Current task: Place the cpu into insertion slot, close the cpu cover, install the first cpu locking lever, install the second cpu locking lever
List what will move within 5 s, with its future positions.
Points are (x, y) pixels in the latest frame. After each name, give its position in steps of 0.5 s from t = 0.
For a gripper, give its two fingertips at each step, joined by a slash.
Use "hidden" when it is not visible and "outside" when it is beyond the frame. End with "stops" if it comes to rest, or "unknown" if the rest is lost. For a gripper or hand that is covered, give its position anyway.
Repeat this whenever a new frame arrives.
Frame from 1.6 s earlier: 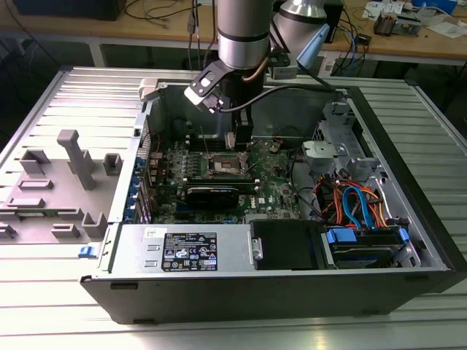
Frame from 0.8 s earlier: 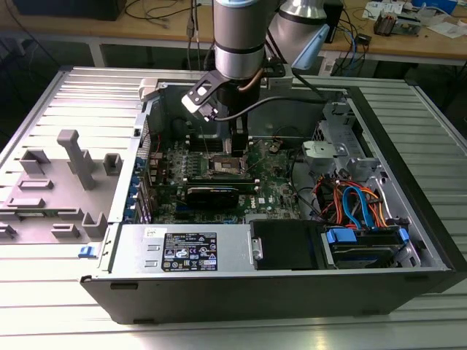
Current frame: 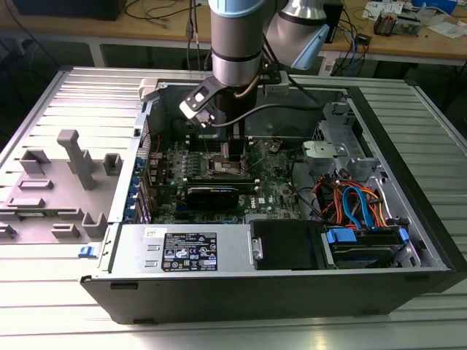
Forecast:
silver CPU chip: (232, 150) (232, 150) (232, 151) (231, 153) (231, 154) (230, 156) stops
gripper: (234, 159)/(233, 144) (234, 159)/(233, 144) (234, 159)/(233, 144) (233, 160)/(232, 145) (231, 163)/(230, 148) (230, 167)/(229, 151) (230, 168)/(229, 153) stops

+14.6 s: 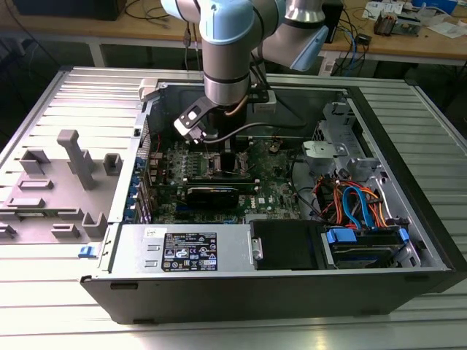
gripper: (227, 174)/(226, 155) (227, 173)/(226, 154) (227, 171)/(226, 153) (227, 171)/(226, 153) (227, 167)/(226, 159) (227, 162)/(227, 161) (227, 161)/(227, 161) (227, 161)/(227, 161) (227, 161)/(227, 160) (227, 159)/(227, 159) (227, 155)/(227, 155)

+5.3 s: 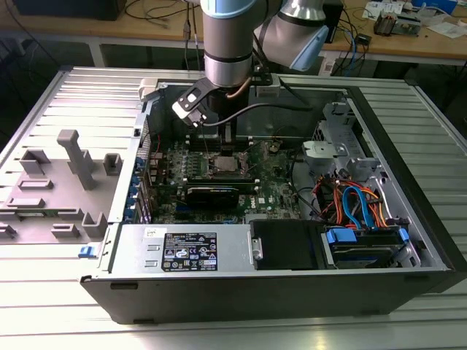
gripper: (226, 155)/(226, 154) (226, 153)/(226, 153) (227, 148)/(227, 148) (227, 148)/(227, 148) (227, 148)/(227, 148) (227, 148)/(227, 148) (229, 148)/(229, 148) (235, 148)/(235, 148) stops

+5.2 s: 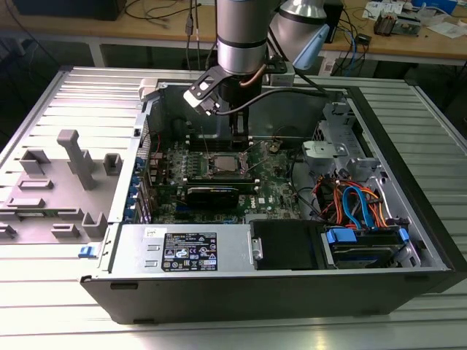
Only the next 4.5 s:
gripper: (236, 147)/(236, 147) (236, 147)/(236, 147) (236, 147)/(236, 147) (238, 147)/(238, 147) (238, 147)/(238, 147) (238, 147)/(238, 147) (239, 147)/(239, 147) (247, 147)/(247, 147) (250, 146)/(250, 146) (256, 146)/(256, 145)

